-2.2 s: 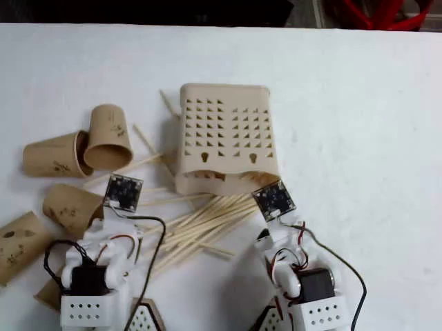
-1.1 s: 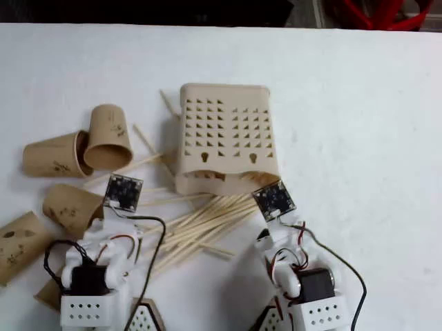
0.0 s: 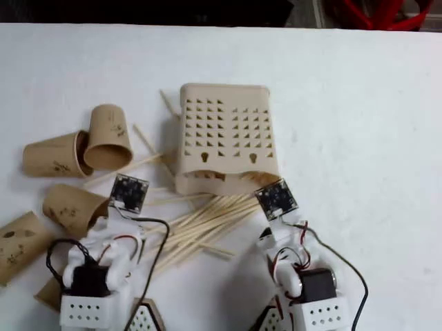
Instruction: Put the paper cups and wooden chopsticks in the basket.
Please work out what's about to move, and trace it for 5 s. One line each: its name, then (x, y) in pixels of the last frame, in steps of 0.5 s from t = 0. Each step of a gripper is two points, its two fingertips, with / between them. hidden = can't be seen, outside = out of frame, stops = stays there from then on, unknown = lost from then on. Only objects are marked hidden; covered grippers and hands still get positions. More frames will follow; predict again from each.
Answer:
beige plastic basket: (226, 140) (227, 141) (228, 141) (228, 141) (222, 140) (221, 138) (227, 137) (236, 152) (244, 139) (253, 121) (259, 113)
right gripper: (267, 214)/(274, 211) (261, 204)/(277, 196) (262, 191)/(291, 177) (260, 179)/(292, 164) (258, 168)/(277, 159) (262, 151)/(271, 147) (272, 139)/(281, 136) (280, 137)/(289, 134) (292, 123)/(301, 121) (304, 106)/(313, 105) (297, 105)/(321, 103)

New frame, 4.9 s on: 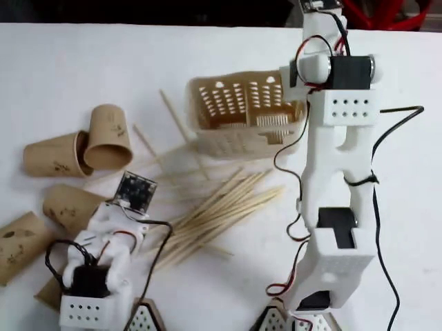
beige plastic basket: (249, 115) (265, 110) stops
brown paper cup: (76, 210) (76, 210) (74, 210) (76, 214) (79, 217) (80, 217) (80, 217) (86, 203) (58, 186) (30, 184) (19, 190)
left gripper: (128, 212)/(121, 210) (128, 212)/(121, 210) (118, 209)/(110, 206) (90, 197)/(81, 195) (84, 198)/(60, 193) (95, 212)/(58, 197) (98, 220)/(72, 202) (89, 208)/(77, 198) (52, 191)/(42, 188) (23, 190)/(14, 189) (14, 196)/(4, 194)
right gripper: (298, 105)/(314, 103) (296, 104)/(325, 102) (250, 121)/(278, 112) (205, 139)/(232, 124) (201, 149)/(226, 133) (209, 152)/(235, 137) (218, 150)/(243, 136) (221, 148)/(247, 135) (191, 152)/(215, 135) (150, 158)/(172, 135) (122, 162)/(143, 135)

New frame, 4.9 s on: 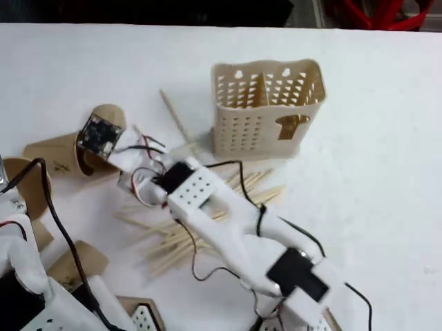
brown paper cup: (108, 138) (107, 139) (107, 140) (107, 139) (106, 139) (102, 154) (135, 127) (177, 89) (257, 58) (279, 75) (292, 88)
brown paper cup: (19, 190) (19, 190) (19, 190) (19, 190) (19, 190) (19, 190) (19, 190) (19, 190) (20, 189) (23, 187) (39, 172)
brown paper cup: (59, 155) (59, 155) (59, 155) (59, 155) (59, 155) (46, 168) (43, 175) (42, 179) stops
wooden chopstick: (138, 165) (138, 165) (138, 165) (138, 165) (138, 167) (141, 173) stops
left gripper: (14, 196)/(4, 194) (14, 196)/(4, 194) (14, 196)/(4, 194) (14, 196)/(4, 194) (14, 196)/(4, 194) (14, 196)/(4, 194) (14, 196)/(4, 194) (14, 196)/(4, 194) (14, 195)/(4, 194) (15, 191)/(6, 190) (20, 177)/(11, 178)
right gripper: (122, 163)/(143, 136) (122, 160)/(145, 132) (122, 156)/(147, 128) (135, 145)/(158, 120) (116, 154)/(139, 129) (114, 159)/(125, 148) (152, 123)/(160, 116) (198, 78)/(208, 72) (281, 46)/(291, 42) (300, 67)/(310, 64) (313, 79)/(324, 74)

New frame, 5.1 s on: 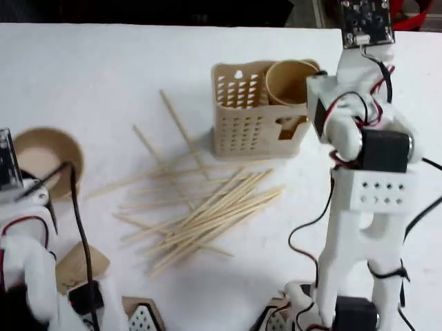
brown paper cup: (46, 165) (118, 122) (219, 90) (291, 79) (310, 79) (300, 81) (294, 82) stops
left gripper: (22, 172)/(13, 173) (84, 112)/(74, 114) (188, 72)/(177, 72) (266, 62)/(256, 60) (289, 68)/(278, 62) (277, 48)/(250, 42) (196, 61)/(159, 52) (76, 107)/(38, 93) outside outside outside
right gripper: (314, 79)/(326, 72) (342, 121)/(353, 121) (352, 142)/(362, 144) (351, 146)/(361, 148) (351, 146)/(361, 148) (349, 145)/(359, 147) stops

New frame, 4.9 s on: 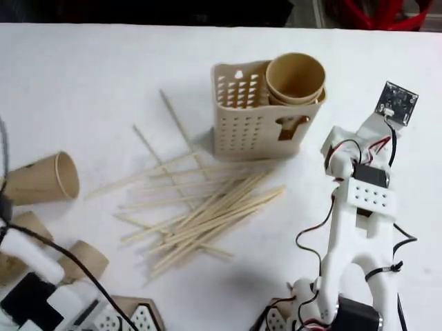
brown paper cup: (15, 248) (15, 248) (14, 248) (13, 246) (12, 242) (7, 224) (2, 184) (27, 134) (120, 105) (212, 76) (272, 60)
brown paper cup: (42, 179) (42, 179) (42, 179) (42, 179) (42, 178) (42, 165) (38, 141) stops
left gripper: outside outside outside outside outside outside outside (26, 153)/(18, 122) (117, 126)/(108, 95) (207, 99)/(199, 68) (265, 83)/(256, 51)

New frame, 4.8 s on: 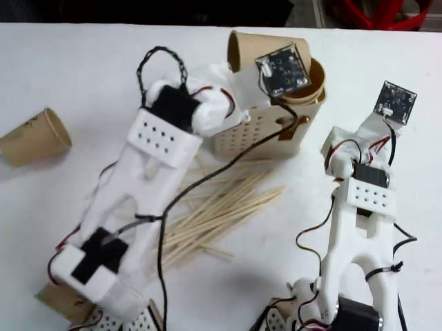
brown paper cup: (268, 58) (278, 64) (288, 70) (294, 74) stops
brown paper cup: (37, 139) (37, 139) (37, 139) (37, 139) (37, 139) (37, 139) (37, 139) (37, 139) (38, 141) (47, 133) (85, 102)
left gripper: (261, 83)/(253, 52) (271, 83)/(260, 50) (281, 84)/(267, 48) (251, 90)/(232, 55) (160, 103)/(135, 75) (70, 117)/(39, 96) (55, 126)/(18, 111) (54, 131)/(17, 122) (50, 134)/(24, 126) (54, 126)/(36, 118) (92, 94)/(75, 86)

